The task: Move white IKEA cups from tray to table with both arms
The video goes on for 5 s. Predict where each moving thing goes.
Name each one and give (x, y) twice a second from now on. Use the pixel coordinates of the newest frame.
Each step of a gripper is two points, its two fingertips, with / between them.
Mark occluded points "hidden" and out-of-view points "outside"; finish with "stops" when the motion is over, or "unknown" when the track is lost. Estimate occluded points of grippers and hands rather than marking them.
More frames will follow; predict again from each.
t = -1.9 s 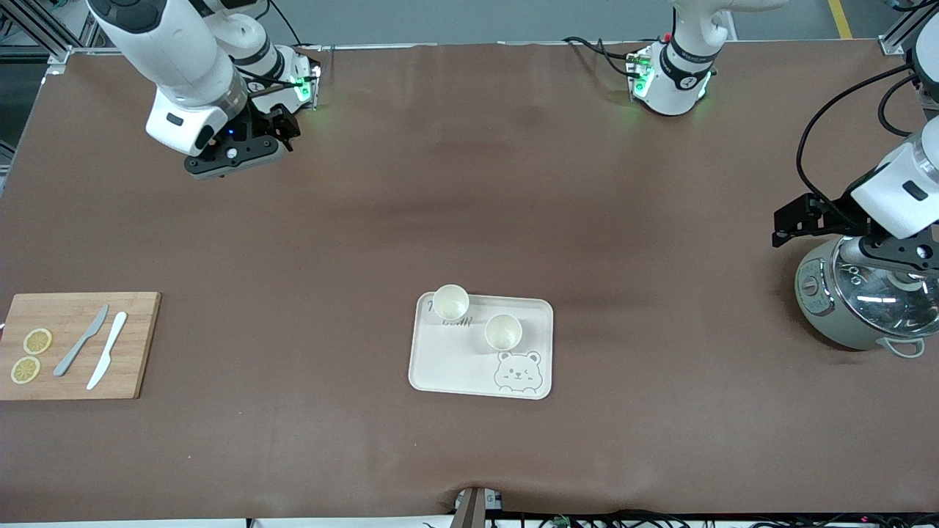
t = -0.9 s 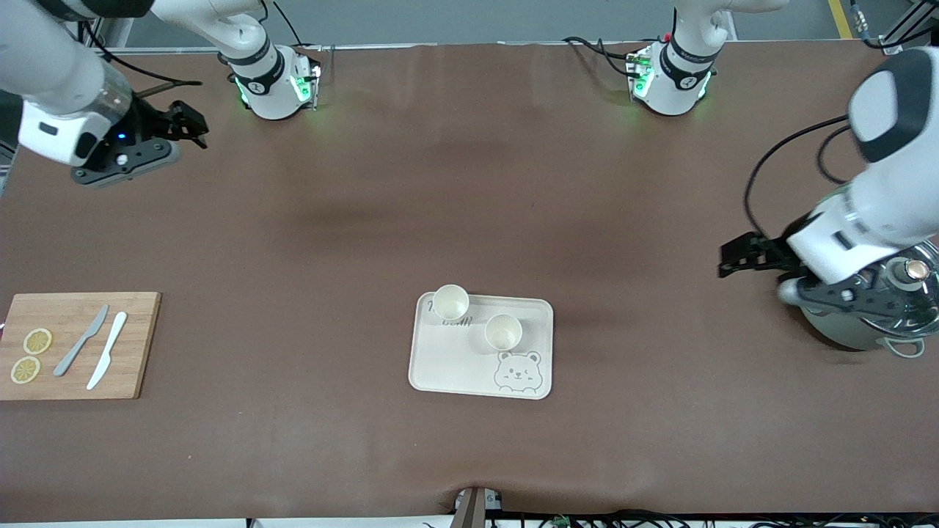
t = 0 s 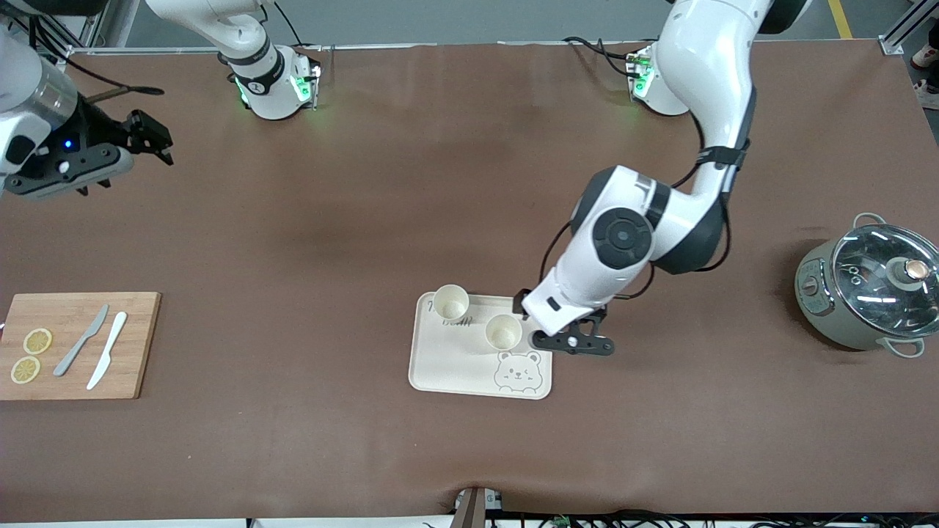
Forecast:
white cup: (503, 331) (503, 331) (503, 331) (503, 331) (503, 331) (503, 331) (506, 331) (518, 326) (556, 311) (642, 293) (695, 282)
robot's left gripper: (524, 316)/(571, 322) (504, 311)/(548, 316) (500, 316)/(541, 321) (500, 321)/(542, 326) (503, 329)/(544, 334) (507, 335)/(543, 335) (519, 335)/(523, 335) (530, 336)/(531, 336) (568, 308)/(570, 307) (663, 297)/(664, 297) (722, 283)/(723, 283)
robot's right gripper: (111, 182)/(169, 162) (106, 214)/(163, 189) (182, 201)/(234, 198) (284, 234)/(334, 235) (314, 282)/(359, 286) (365, 286)/(409, 288) (394, 285)/(436, 287) (399, 291)/(441, 293) (402, 296)/(443, 297) stops

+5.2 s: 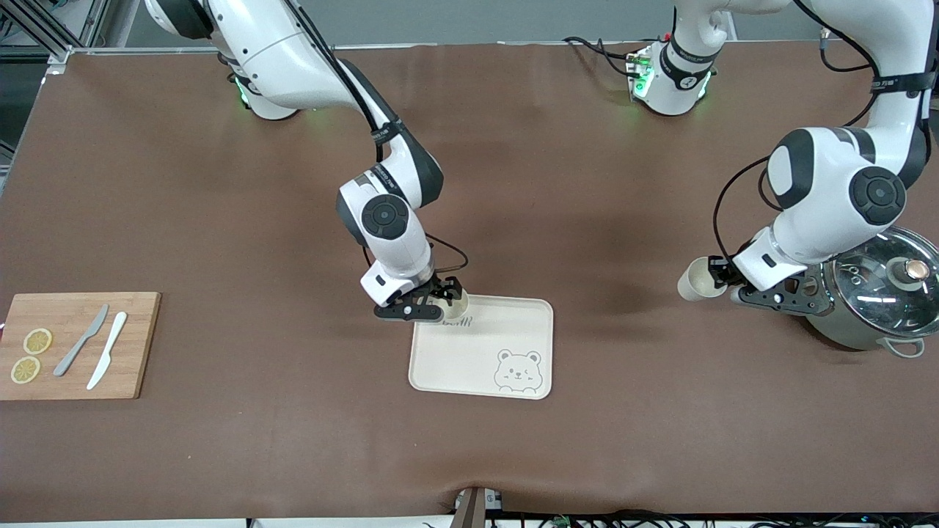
white cup: (450, 304) (450, 304) (450, 304) (450, 304) (450, 304) (436, 306) (343, 284) (256, 273) (223, 281) (221, 298) (227, 307)
robot's left gripper: (717, 285)/(719, 285) (717, 286)/(718, 287) (709, 296)/(711, 297) (707, 299)/(711, 300) (695, 297)/(727, 304) (708, 294)/(750, 302) (732, 304)/(779, 310) (720, 317)/(769, 322) (691, 315)/(742, 318) (658, 315)/(709, 317) (672, 320)/(725, 321)
robot's right gripper: (408, 301)/(448, 302) (416, 299)/(456, 299) (418, 301)/(457, 301) (427, 305)/(449, 304) (437, 307)/(438, 307) (426, 313)/(427, 313) (323, 287)/(324, 286) (234, 283)/(236, 282) (202, 291)/(203, 290) (204, 308)/(205, 308) (216, 320)/(217, 320)

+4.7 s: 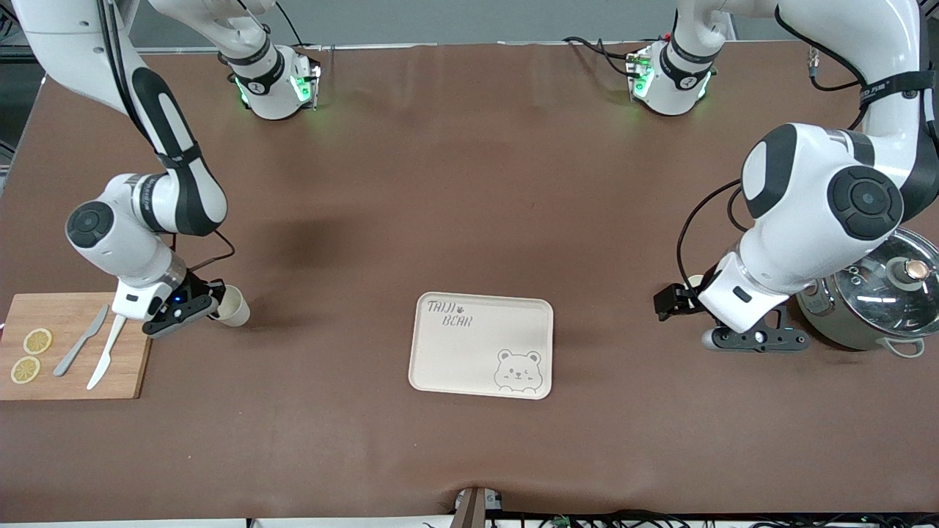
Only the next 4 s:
robot's left gripper: (661, 317)/(713, 318) (701, 325)/(754, 326) (769, 311)/(825, 314) (787, 280)/(843, 284) (782, 262)/(840, 268) (772, 247)/(839, 257) (792, 250)/(858, 257) stops
robot's right gripper: (212, 315)/(213, 315) (213, 323)/(219, 320) (174, 321)/(209, 303) (91, 278)/(140, 262) (32, 249)/(91, 239) (24, 252)/(85, 247) outside/(60, 246) (4, 235)/(70, 231) (15, 221)/(78, 216)

